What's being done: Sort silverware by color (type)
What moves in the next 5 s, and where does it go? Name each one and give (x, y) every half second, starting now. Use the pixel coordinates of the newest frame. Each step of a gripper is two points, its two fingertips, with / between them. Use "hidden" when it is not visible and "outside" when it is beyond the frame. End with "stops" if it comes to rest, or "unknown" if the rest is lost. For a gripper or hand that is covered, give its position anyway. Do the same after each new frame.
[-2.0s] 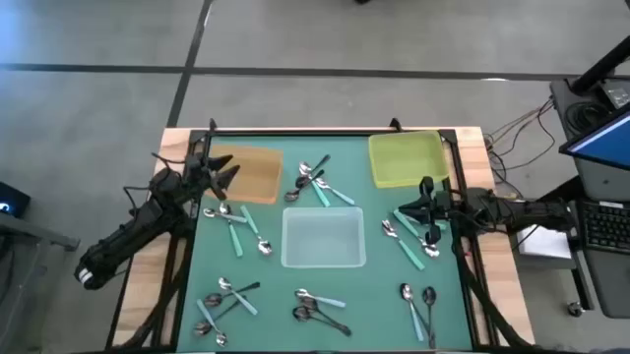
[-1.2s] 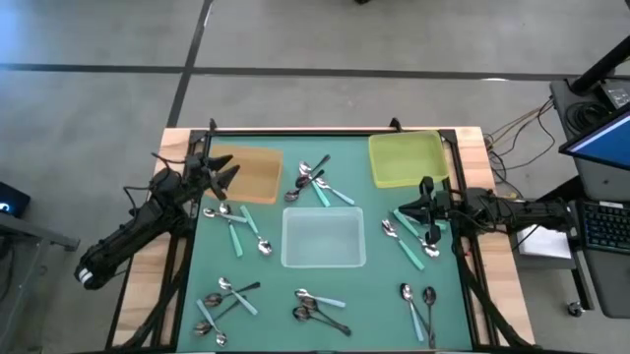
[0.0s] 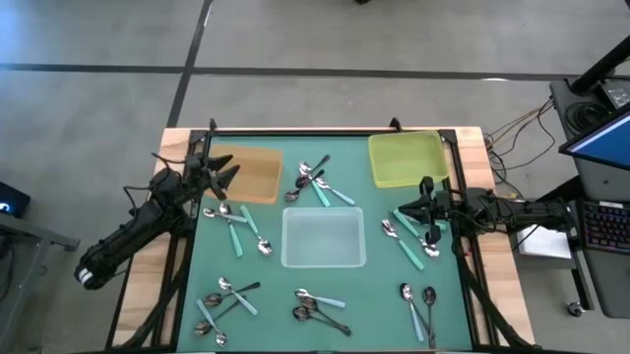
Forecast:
robot's right gripper: (396, 212)/(396, 212) (396, 212)/(396, 212) (396, 212)/(396, 212) (396, 213)/(396, 212) (397, 199)/(397, 198) (397, 198)/(397, 198) (396, 197)/(397, 196) (396, 193)/(397, 192) (403, 220)/(406, 218) (407, 228)/(413, 223) (409, 230)/(414, 226)

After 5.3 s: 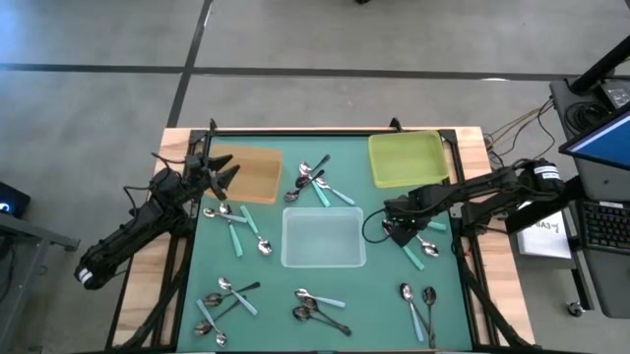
green-handled spoon: (416, 234) (408, 232) (408, 163) (410, 163) stops
green-handled spoon: (418, 221) (416, 223) (416, 223) (416, 223) (416, 223) (416, 223) (416, 224) (415, 225) (410, 186) (405, 155) (402, 161)
robot's right gripper: (409, 232)/(412, 229) (398, 225)/(400, 224) (404, 153)/(406, 151) (410, 153)/(416, 148) (405, 200)/(411, 195) (409, 220)/(414, 215) (409, 223)/(412, 219) (410, 222)/(410, 221) (399, 182)/(399, 182) (408, 141)/(409, 140) (404, 146)/(405, 145)

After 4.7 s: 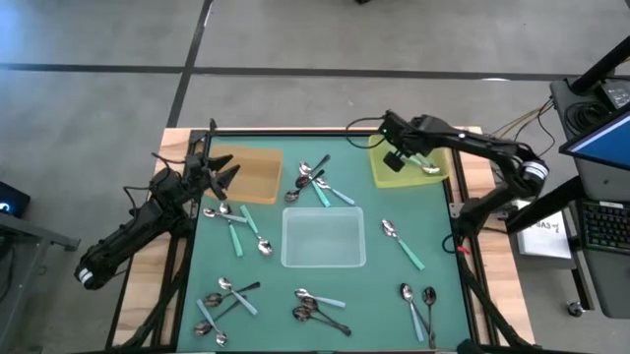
robot's left gripper: (234, 156)/(240, 165) (234, 156)/(240, 165) (233, 155)/(239, 164) (214, 142)/(223, 145) (216, 145)/(224, 147) (212, 142)/(220, 143) (232, 147)/(238, 150) (253, 138)/(262, 144) (286, 141)/(293, 149) (303, 145)/(310, 154) (312, 148)/(317, 158)
robot's right gripper: (406, 145)/(407, 145) (401, 147)/(404, 143) (394, 152)/(399, 148) (386, 149)/(391, 144) (383, 148)/(388, 143) (384, 151)/(389, 146) (384, 151)/(389, 146) (384, 151)/(389, 146) (385, 151)/(389, 146) (386, 153)/(391, 148) (388, 157)/(392, 152)

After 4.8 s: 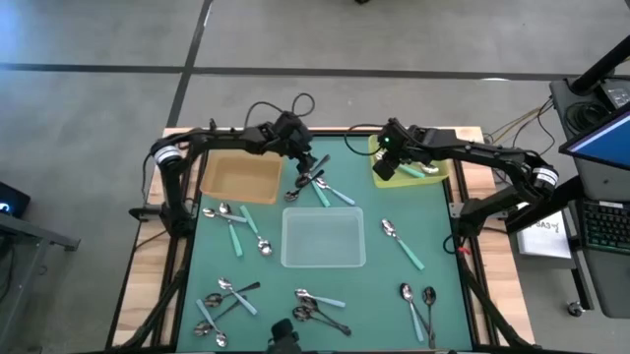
dark metal spoon: (312, 172) (312, 172) (312, 169) (311, 166) (302, 162) (273, 169) (255, 178) stops
robot's left gripper: (311, 148)/(316, 158) (313, 154)/(318, 165) (306, 152)/(312, 164) (312, 163)/(313, 165) (316, 157)/(316, 158) (275, 170)/(275, 170) (266, 163)/(270, 168) (298, 176)/(302, 182) stops

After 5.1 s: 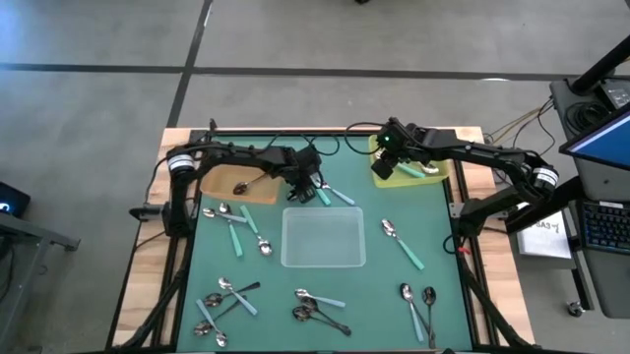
dark metal spoon: (303, 185) (306, 175) (273, 176) (248, 178) stops
green-handled spoon: (231, 229) (231, 229) (231, 229) (231, 230) (231, 233) (231, 237) (231, 237) (231, 237) (231, 238) (230, 239) (227, 251)
robot's left gripper: (303, 179)/(306, 183) (311, 175)/(311, 175) (284, 166)/(284, 166) (247, 170)/(249, 171) (247, 201)/(250, 206) (242, 194)/(246, 200) (245, 185)/(248, 191) (237, 221)/(238, 228) (237, 224)/(239, 231) (238, 228)/(240, 234) (242, 229)/(243, 230)

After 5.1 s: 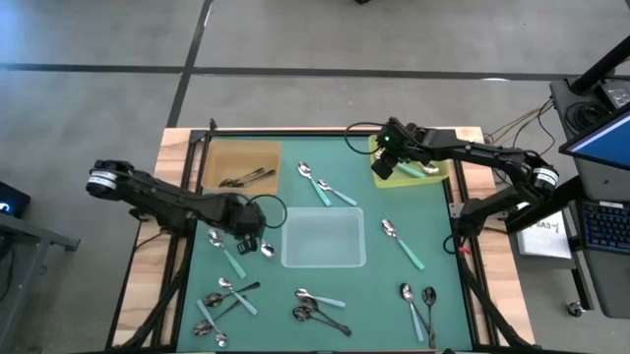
green-handled spoon: (259, 234) (259, 234) (259, 234) (259, 234) (259, 234) (259, 234) (259, 234) (260, 234) (259, 226) (259, 216) (272, 209)
robot's left gripper: (246, 226)/(247, 227) (299, 208)/(300, 209) (328, 226)/(328, 229) (315, 222)/(315, 225) (317, 225)/(317, 231) (275, 221)/(278, 226) (254, 225)/(259, 226) (255, 228)/(261, 228) (252, 224)/(254, 224) (263, 210)/(264, 211) (289, 200)/(290, 201)

